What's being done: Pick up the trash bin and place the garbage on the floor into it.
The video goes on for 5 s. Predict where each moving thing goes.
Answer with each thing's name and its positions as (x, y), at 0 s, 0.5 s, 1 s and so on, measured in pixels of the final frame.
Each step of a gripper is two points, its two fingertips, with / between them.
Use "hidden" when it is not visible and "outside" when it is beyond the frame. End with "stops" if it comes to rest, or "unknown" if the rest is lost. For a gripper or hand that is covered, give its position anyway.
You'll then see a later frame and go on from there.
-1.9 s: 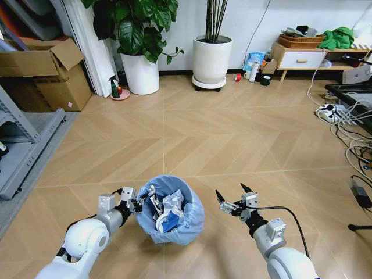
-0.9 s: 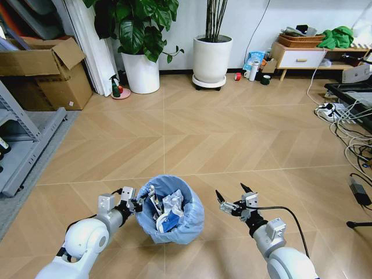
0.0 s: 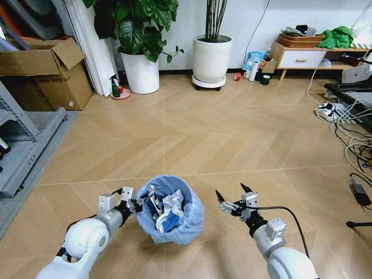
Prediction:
trash bin with blue liner: (170, 209) (170, 209) (170, 209) (170, 209) (170, 209) (168, 207) (157, 195) (137, 192) (130, 200) (124, 206) (123, 206)
robot's left gripper: (146, 196)/(146, 196) (146, 196)/(146, 196) (146, 196)/(146, 196) (146, 196)/(146, 196) (146, 196)/(146, 196) (146, 196)/(146, 196) (134, 180)/(134, 180) (109, 188)/(109, 188) (97, 206)/(97, 206) (96, 208)/(96, 208) (94, 210)/(100, 207)
robot's right gripper: (239, 185)/(218, 191) (239, 185)/(218, 191) (239, 185)/(218, 191) (239, 185)/(218, 191) (239, 185)/(218, 191) (239, 185)/(218, 191) (259, 179)/(237, 180) (258, 181)/(236, 182) (257, 183)/(235, 183) (256, 184)/(234, 184) (255, 184)/(233, 185)

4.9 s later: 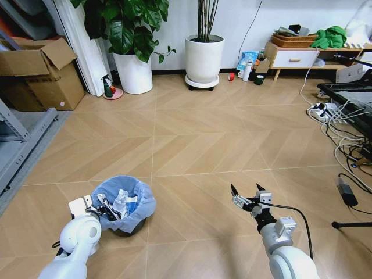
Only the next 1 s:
robot's left gripper: (95, 209)/(99, 207) (83, 205)/(100, 197) (82, 184)/(107, 179)
robot's right gripper: (255, 184)/(233, 185) (255, 184)/(233, 185) (270, 178)/(247, 178)

